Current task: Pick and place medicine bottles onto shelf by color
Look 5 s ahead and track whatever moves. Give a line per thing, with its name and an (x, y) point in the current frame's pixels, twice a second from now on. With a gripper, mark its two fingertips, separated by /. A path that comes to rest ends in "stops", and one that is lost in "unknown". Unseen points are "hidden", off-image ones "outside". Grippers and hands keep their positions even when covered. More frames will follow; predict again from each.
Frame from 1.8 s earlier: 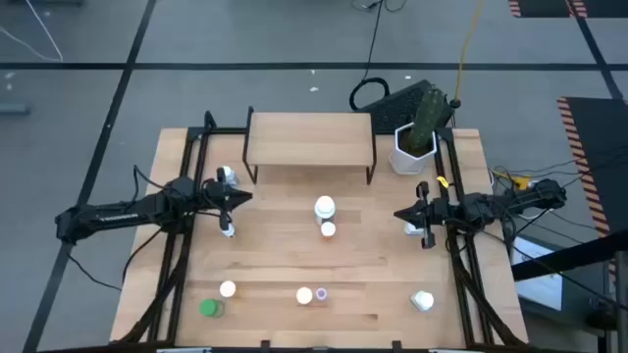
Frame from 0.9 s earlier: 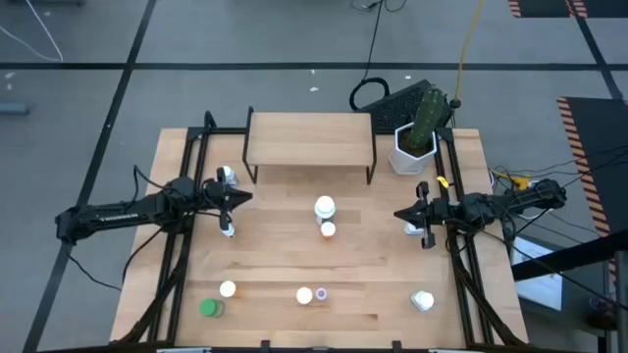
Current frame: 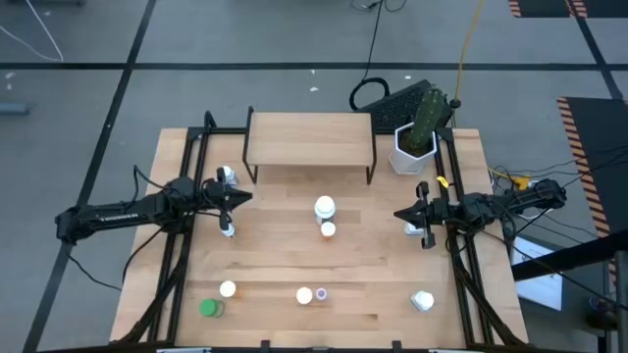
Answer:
large white bottle with purple label: (325, 211) (325, 211) (325, 211) (325, 211) (325, 211) (325, 211) (325, 211) (325, 211) (325, 211) (325, 210) (328, 176)
robot's left gripper: (253, 195)/(254, 198) (253, 195)/(254, 198) (253, 195)/(254, 198) (253, 194)/(254, 197) (252, 186)/(252, 188) (249, 179)/(249, 182) (252, 180)/(253, 182) (256, 180)/(258, 185) (257, 180)/(260, 189) (258, 190)/(261, 198) (259, 184)/(261, 193)
robot's right gripper: (393, 216)/(393, 216) (393, 216)/(393, 216) (393, 215)/(393, 215) (394, 209)/(394, 209) (390, 194)/(391, 193) (371, 195)/(375, 183) (340, 211)/(342, 192) (322, 207)/(322, 185) (320, 215)/(319, 194) (320, 212)/(320, 198) (319, 183)/(321, 167)

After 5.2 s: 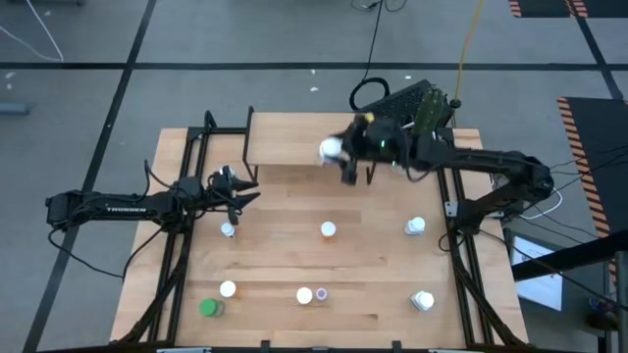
large white bottle with purple label: (331, 154) (357, 113) stops
white bottle with blue label: (230, 177) (230, 177) (230, 177) (230, 177) (229, 177) (229, 176) (228, 176) (228, 176) (228, 176) (235, 182) (253, 200)
robot's left gripper: (260, 186)/(261, 194) (259, 183)/(261, 192) (259, 185)/(261, 194) (242, 175)/(249, 186) (221, 165)/(234, 172) (218, 167)/(233, 173) (221, 170)/(233, 174) (221, 171)/(234, 175) (222, 172)/(235, 176) (230, 181)/(242, 185) (249, 203)/(256, 210)
robot's right gripper: (326, 151)/(330, 135) (350, 109)/(359, 97) (348, 114)/(358, 100) (347, 118)/(358, 99) (343, 153)/(350, 130) (340, 157)/(346, 133) (338, 164)/(345, 140) (334, 182)/(340, 159) (334, 187)/(339, 163) (322, 194)/(325, 170) (302, 219)/(304, 194)

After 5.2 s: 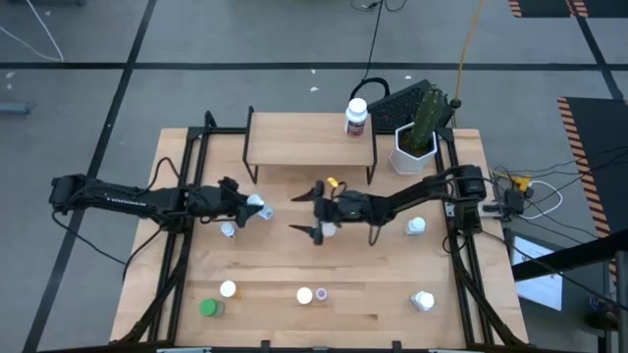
white bottle with blue label: (260, 207) (266, 196) (282, 195) (296, 199) (311, 203) (319, 205) (316, 204) (313, 203) (310, 203) (307, 204) (305, 205)
robot's left gripper: (259, 199)/(264, 207) (265, 188)/(269, 197) (280, 187)/(286, 197) (288, 189)/(292, 204) (296, 196)/(297, 224) (308, 195)/(311, 223) (306, 198)/(309, 222) (310, 199)/(312, 213) stops
robot's right gripper: (289, 225)/(290, 201) (281, 221)/(283, 196) (280, 209)/(285, 187) (287, 211)/(287, 196) (313, 212)/(309, 200) (318, 212)/(314, 199) (314, 207)/(312, 194) (310, 209)/(308, 196) (318, 204)/(317, 188) (323, 208)/(322, 187) (314, 214)/(312, 192)

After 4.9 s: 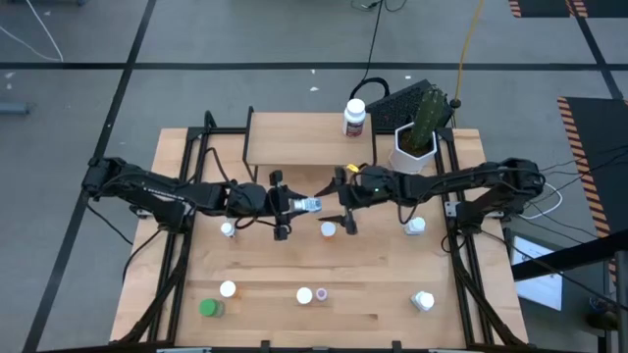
white bottle with blue label: (305, 205) (305, 204) (306, 199) (308, 192) (312, 196) (310, 193) (305, 189) (305, 189) (318, 178) (330, 166) (342, 154)
robot's left gripper: (308, 197)/(309, 209) (308, 198)/(309, 210) (304, 188)/(308, 205) (303, 183)/(308, 205) (312, 190)/(315, 207) (306, 183)/(310, 195) (304, 184)/(306, 195) (303, 185)/(305, 196) (304, 184)/(305, 195) (303, 182)/(307, 197) (302, 181)/(307, 203)
robot's right gripper: (317, 218)/(314, 196) (312, 211)/(311, 197) (310, 205)/(309, 195) (322, 197)/(321, 186) (320, 203)/(319, 191) (317, 191)/(319, 177) (317, 191)/(318, 170) (306, 196)/(304, 175) (300, 196)/(298, 180) (303, 190)/(302, 178) (340, 151)/(344, 139)

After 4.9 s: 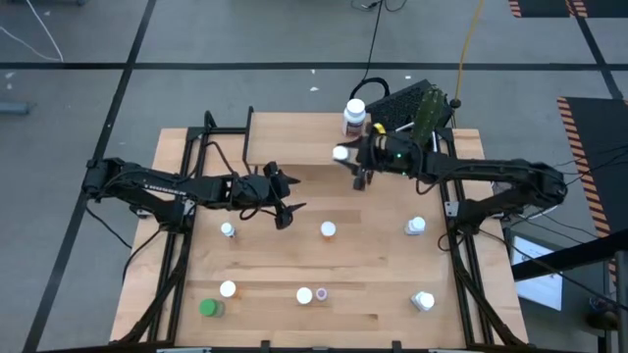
white bottle with blue label: (341, 157) (350, 144) (354, 138) stops
robot's left gripper: (301, 181)/(307, 203) (304, 181)/(309, 203) (303, 182)/(308, 204) (302, 182)/(307, 204) (302, 182)/(307, 204) (302, 182)/(307, 204) (305, 178)/(309, 201) (313, 185)/(319, 206) (326, 217)/(328, 242) (339, 229)/(339, 253) (336, 238)/(335, 262)
robot's right gripper: (336, 156)/(339, 144) (347, 141)/(349, 131) (347, 140)/(351, 126) (358, 142)/(362, 127) (354, 151)/(357, 141) (352, 151)/(355, 141) (344, 172)/(344, 161) (348, 213)/(345, 202) (373, 236)/(374, 225) (403, 231)/(407, 221) (420, 231)/(425, 214)

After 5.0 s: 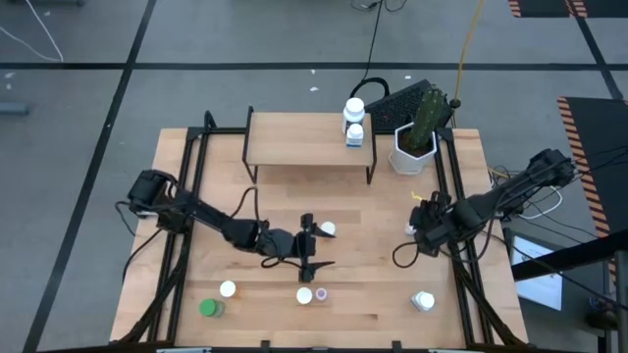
square white bottle: (414, 227) (413, 228) (398, 231) (376, 213) (352, 171) (354, 151) stops
robot's left gripper: (336, 238)/(335, 262) (333, 237)/(334, 261) (331, 229)/(335, 253) (325, 221)/(331, 243) (324, 205)/(332, 227) (324, 200)/(331, 222) (322, 203)/(330, 224) (322, 203)/(330, 224) (326, 210)/(331, 232) (329, 216)/(332, 238) (332, 210)/(336, 232)
robot's right gripper: (420, 231)/(425, 214) (417, 235)/(420, 219) (401, 236)/(404, 227) (379, 217)/(381, 206) (355, 178)/(357, 166) (358, 155)/(360, 144) (358, 156)/(360, 144) (357, 156)/(361, 141) (363, 173)/(367, 157) (352, 233)/(352, 216) (350, 235)/(352, 218)

